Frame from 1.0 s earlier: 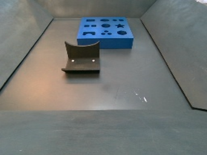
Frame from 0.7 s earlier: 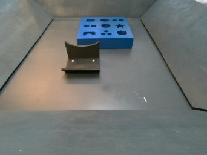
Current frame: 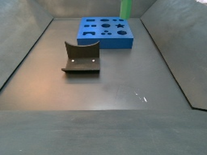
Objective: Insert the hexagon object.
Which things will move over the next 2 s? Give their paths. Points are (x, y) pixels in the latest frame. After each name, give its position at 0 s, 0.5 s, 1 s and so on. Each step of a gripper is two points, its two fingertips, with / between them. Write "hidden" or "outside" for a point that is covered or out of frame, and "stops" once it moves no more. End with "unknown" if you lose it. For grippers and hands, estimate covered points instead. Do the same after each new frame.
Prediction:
green hexagonal peg: (126, 4) (125, 13) (124, 19) (122, 24) (121, 30)
robot gripper: outside (120, 14)/(132, 14) (119, 16)/(131, 16) (117, 21)/(128, 21) (116, 27)/(127, 27)

